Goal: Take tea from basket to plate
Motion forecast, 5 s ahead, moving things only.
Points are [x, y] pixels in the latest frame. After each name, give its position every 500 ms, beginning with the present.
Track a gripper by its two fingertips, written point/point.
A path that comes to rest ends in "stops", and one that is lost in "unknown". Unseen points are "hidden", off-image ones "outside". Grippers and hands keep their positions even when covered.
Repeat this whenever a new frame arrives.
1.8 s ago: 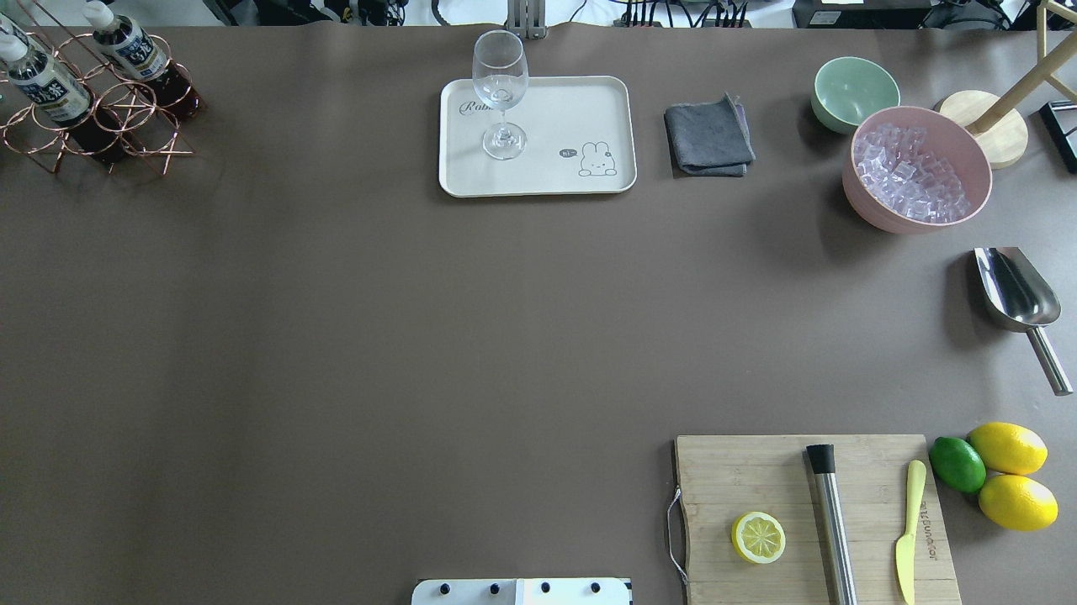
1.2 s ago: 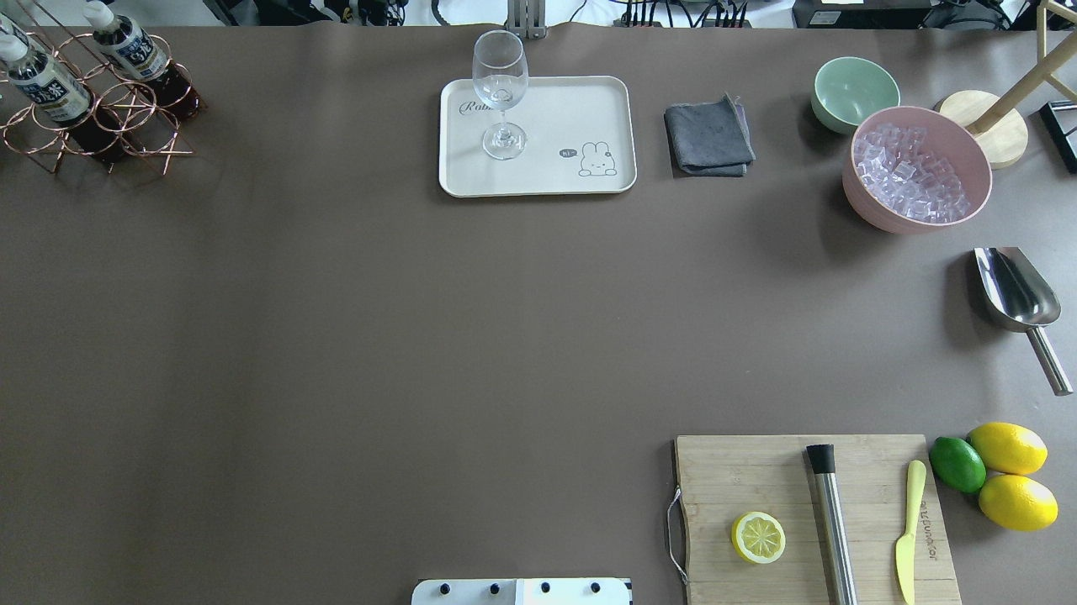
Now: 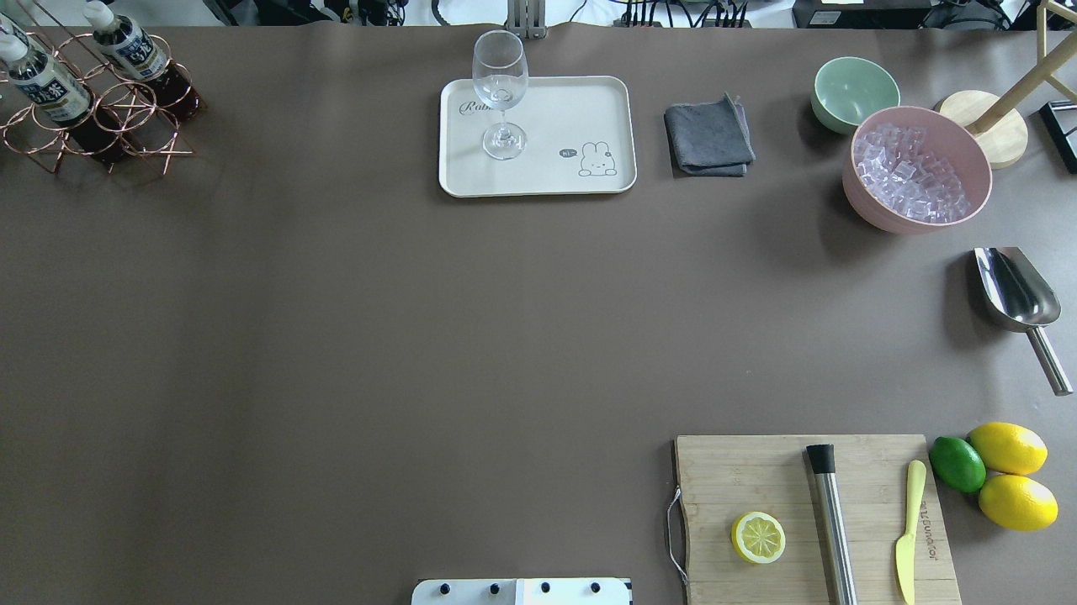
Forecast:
robot's right gripper: outside outside outside outside [954, 185]/[998, 163] [818, 164]/[850, 127] [804, 167]/[828, 120] [812, 166]/[831, 115] [806, 181]/[820, 123] [743, 239]/[744, 174] [699, 225]/[700, 157]

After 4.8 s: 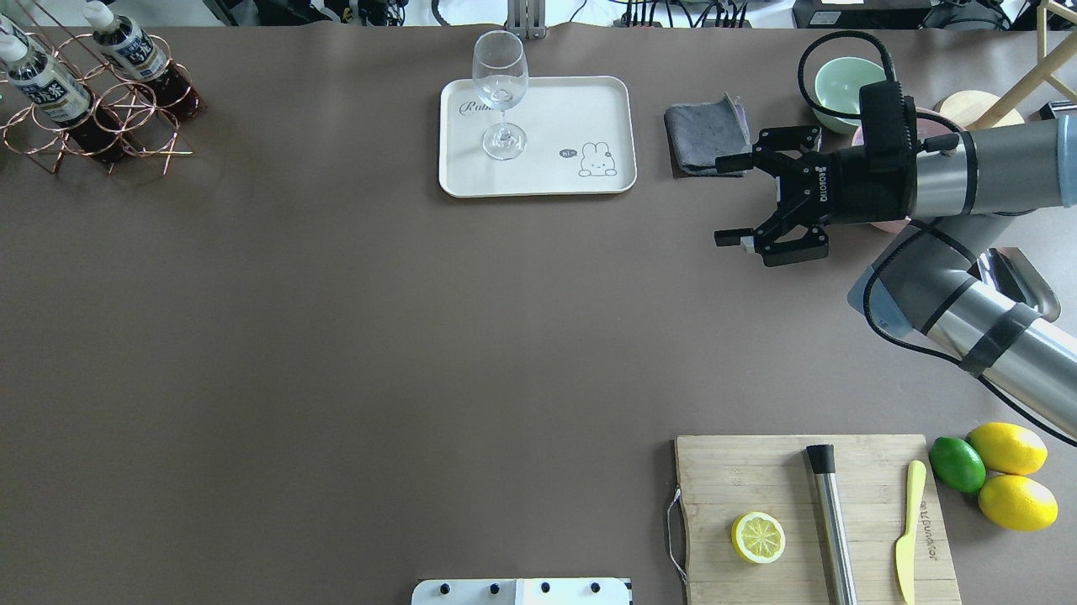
copper wire basket: [84, 91] [84, 91] [84, 91] [84, 91] [81, 91] [60, 99] [31, 111] [67, 168] [209, 230] [312, 270] [402, 300]
tea bottle with white cap: [145, 62] [145, 62] [145, 62] [145, 62] [142, 61] [118, 65] [84, 72] [125, 116] [288, 182] [390, 218] [479, 254]
tea bottle with white cap: [64, 99] [64, 99] [64, 99] [64, 99] [61, 98] [39, 108] [8, 124] [32, 180] [193, 252] [303, 290] [396, 323]
tea bottle with white cap: [27, 69] [27, 69] [27, 69] [27, 69] [24, 67] hidden hidden hidden [139, 183] [237, 221] [337, 258]
robot's left gripper: outside outside outside outside outside outside outside outside [88, 125]/[92, 103] [236, 177]/[239, 155] [363, 224]/[366, 203]
robot's right gripper: [715, 236]/[715, 168] [683, 221]/[684, 150] [650, 255]/[648, 184] [646, 273]/[643, 203] [654, 281]/[650, 212] [656, 283]/[653, 214] [656, 283]/[653, 214] [659, 284]/[655, 215] stops

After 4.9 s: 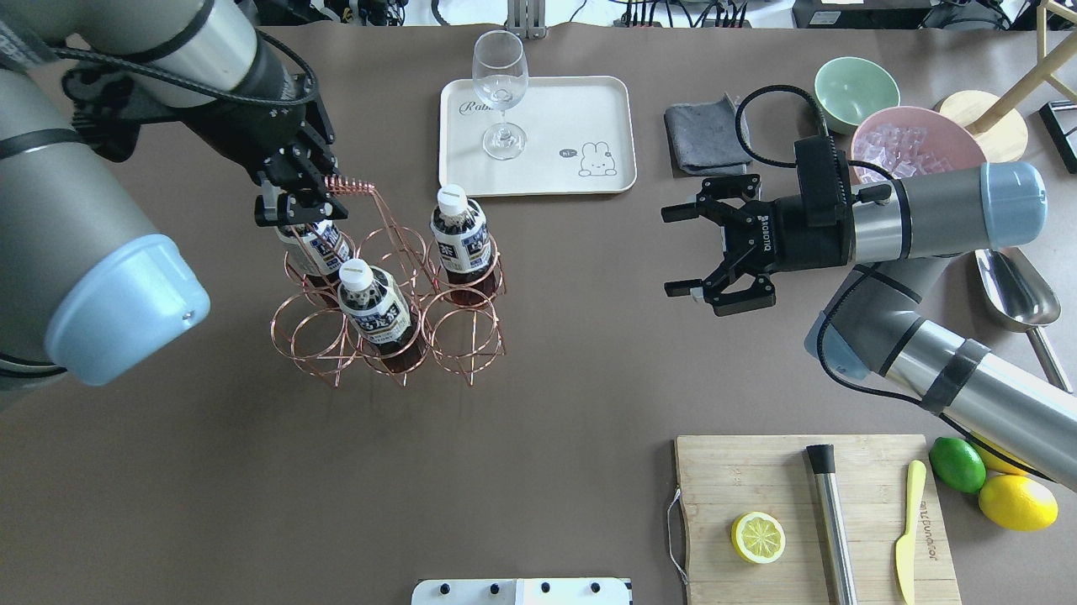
copper wire basket: [387, 296] [457, 314] [477, 320] [493, 323] [509, 327] [508, 316] [511, 329] stops
tea bottle with white cap: [465, 249] [531, 273] [550, 279] [565, 283] [579, 287] [582, 276] [582, 290] stops
tea bottle with white cap: [382, 318] [449, 341] [470, 346] [487, 349] [504, 353] [505, 344] [505, 355] stops
tea bottle with white cap: [321, 254] [394, 275] [412, 280] [424, 284] [437, 287] [437, 275] [439, 285] stops
robot's left gripper: [340, 217]/[343, 197] [421, 251]/[424, 230] [480, 255]/[483, 234] [498, 260]/[500, 239] [502, 256]/[504, 235] [502, 255]/[504, 235] [504, 260]/[506, 239] stops
robot's right gripper: [665, 287]/[661, 218] [673, 291]/[668, 221] [689, 300]/[684, 230] [694, 303]/[689, 233] [694, 303]/[689, 233] [691, 301]/[686, 231] [673, 292]/[673, 223] [616, 300]/[621, 232] [587, 283]/[595, 217] [587, 270]/[597, 207] [574, 258]/[582, 215]

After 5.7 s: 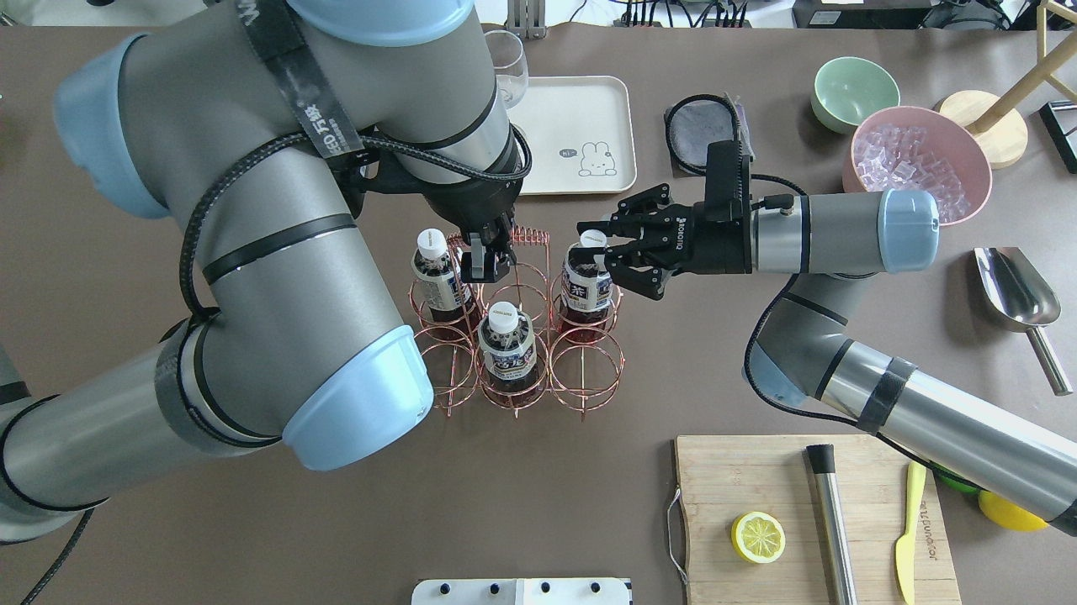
copper wire basket: [513, 326] [517, 324] [517, 324] [517, 324] [487, 297] [375, 225] [230, 157] [127, 106] [99, 98] [84, 102] [76, 103]
tea bottle with white cap: [586, 286] [588, 253] [590, 211] [631, 120] [660, 25] [667, 0] [634, 24] [603, 73] [595, 95] stops
tea bottle with white cap: [510, 353] [512, 354] [513, 354] [513, 354] [482, 322] [368, 245] [220, 173] [114, 117] [83, 107] [66, 108] [57, 112]
tea bottle with white cap: [443, 284] [442, 284] [441, 285] [441, 286] [416, 260] [302, 190] [153, 123] [57, 69] [37, 61] [25, 62] [20, 64]
robot's left gripper: [507, 264]/[509, 243] [505, 264]/[507, 243] [504, 265]/[506, 244] [503, 264]/[505, 244] [455, 224]/[456, 203] [312, 138]/[313, 117] [115, 47]/[116, 27] outside outside outside outside
robot's right gripper: [573, 253]/[577, 231] [574, 232]/[578, 209] [585, 160]/[591, 137] [635, 47]/[644, 24] outside outside outside [587, 17]/[606, 5] [585, 40]/[603, 29] [580, 46]/[599, 35] [579, 47]/[599, 35]

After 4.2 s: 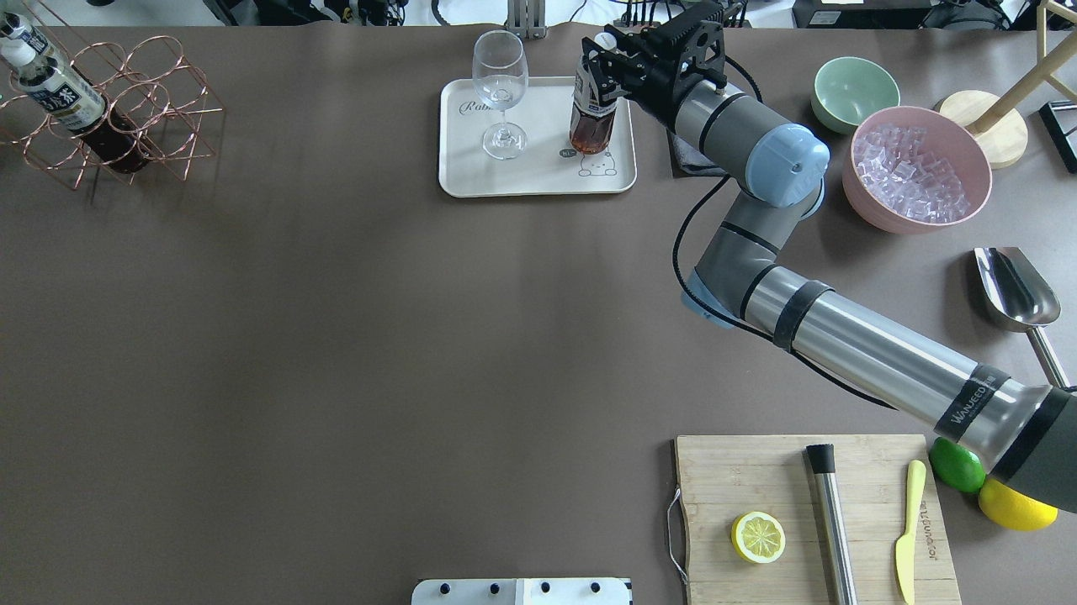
tea bottle with white cap: [77, 109] [57, 108] [57, 115] stops
robot's right gripper: [584, 42]/[603, 31] [579, 49]/[597, 38] [575, 53]/[608, 32] [581, 43]/[633, 7] [610, 32]/outside [683, 59]/[729, 26] [780, 169]/[830, 145] [940, 227]/[995, 217] outside outside outside

